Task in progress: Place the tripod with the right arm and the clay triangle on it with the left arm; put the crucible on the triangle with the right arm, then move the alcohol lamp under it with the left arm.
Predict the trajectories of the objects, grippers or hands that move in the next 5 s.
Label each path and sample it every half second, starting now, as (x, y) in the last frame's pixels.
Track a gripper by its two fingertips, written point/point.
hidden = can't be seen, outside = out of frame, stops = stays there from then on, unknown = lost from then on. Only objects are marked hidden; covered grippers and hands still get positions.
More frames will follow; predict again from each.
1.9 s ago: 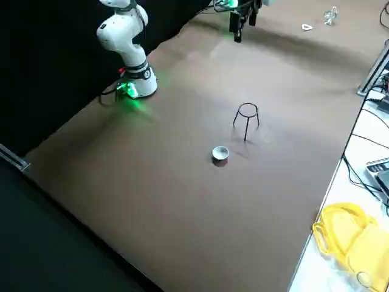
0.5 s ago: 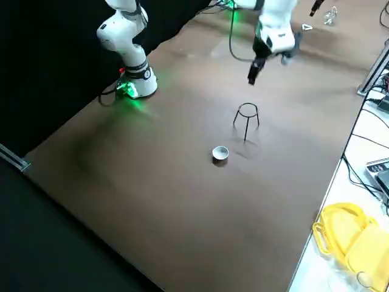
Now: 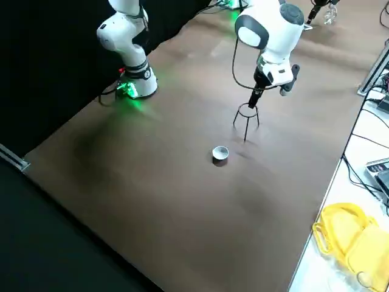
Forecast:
black metal tripod: (247, 120) (247, 120) (247, 120) (247, 120) (249, 120) (259, 103) (272, 78) (283, 58) (288, 48) (287, 49) (286, 50)
white clay triangle: (307, 27) (307, 27) (307, 27) (307, 27) (314, 25) (318, 18) (320, 9) (321, 4) (318, 6) (314, 8) (311, 10)
robot's left gripper: (309, 23)/(313, 18) (308, 25)/(311, 21) (307, 26)/(310, 23) (307, 26)/(309, 24) (313, 23)/(313, 22) (322, 9)/(322, 9) outside outside outside (315, 2)/(315, 2) (313, 5)/(312, 5)
robot's right gripper: (252, 106)/(259, 91) (250, 114)/(257, 101) (249, 120)/(255, 108) (245, 122)/(250, 113) (245, 120)/(246, 118) (248, 118)/(248, 117) (267, 88)/(268, 87) (274, 50)/(275, 49) (282, 47)/(283, 46) (281, 45)/(282, 44) (281, 43)/(289, 36)

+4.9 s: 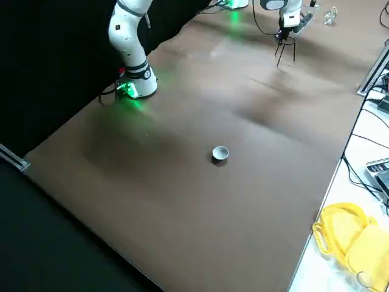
white clay triangle: (311, 10) hidden hidden hidden (286, 36) stops
robot's left gripper: (313, 5)/(313, 5) (306, 8)/(306, 8) (298, 13)/(298, 13) (287, 24)/(287, 24) (286, 26)/(286, 26) (288, 31)/(287, 31) (288, 32)/(288, 32) (287, 32)/(287, 32) (287, 32)/(287, 31) (297, 29)/(296, 27) (314, 17)/(316, 13)
robot's right gripper: (280, 44)/(285, 39) (289, 42)/(298, 33) (280, 61)/(289, 50) (253, 109)/(260, 96) (244, 131)/(251, 118) (233, 146)/(238, 133) (216, 163)/(220, 152) (215, 161)/(218, 153) (216, 159)/(217, 155) (218, 155)/(218, 154) (227, 137)/(227, 136)

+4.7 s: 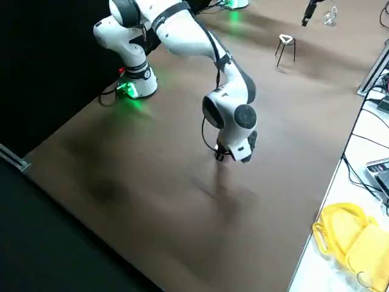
white ceramic crucible: (222, 149) hidden hidden hidden hidden hidden hidden hidden hidden hidden (286, 36)
robot's left gripper: (305, 24)/(304, 22) (315, 11)/(319, 7) outside outside outside outside outside/(347, 1) (332, 3)/(344, 6) (329, 8)/(343, 11) (325, 13)/(339, 15) (325, 16)/(339, 19)
robot's right gripper: (220, 152)/(220, 150) (231, 124)/(231, 123) (256, 69)/(256, 68) (277, 36)/(278, 36) (279, 36)/(280, 35) (282, 37)/(283, 36) (281, 37)/(282, 36) (282, 36)/(283, 36) (282, 36)/(283, 35) (281, 37)/(283, 36) (279, 39)/(287, 33)

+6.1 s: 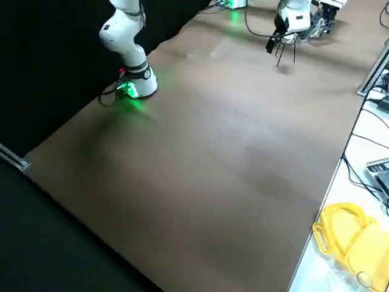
glass alcohol lamp: (317, 29) (306, 37) (296, 45) (293, 47) (293, 48) (292, 50) (292, 50) (293, 51) (293, 51) (291, 52) (288, 53)
robot's left gripper: (309, 29)/(321, 34) (292, 40)/(304, 46) (288, 45)/(300, 50) (285, 49)/(296, 54) (285, 50)/(296, 56) (286, 50)/(299, 55) (290, 48)/(304, 54) (296, 43)/(310, 48) (296, 45)/(308, 49) (295, 46)/(304, 49) (290, 46)/(299, 50)
robot's right gripper: (269, 52)/(280, 38) (254, 55)/(263, 38) (246, 41)/(256, 25) (237, 40)/(248, 25) (239, 34)/(249, 20) (240, 37)/(250, 22) (238, 39)/(249, 24) (236, 41)/(248, 27) stops

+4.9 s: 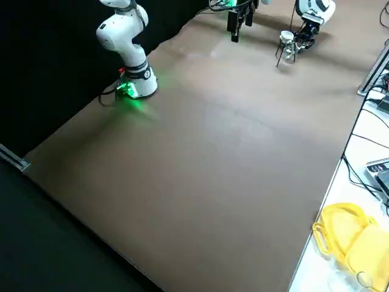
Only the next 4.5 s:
robot's left gripper: (291, 46)/(299, 50) (286, 47)/(294, 51) (282, 48)/(291, 52) (296, 39)/(310, 44) (315, 17)/(329, 25) outside/(340, 0) outside outside outside outside

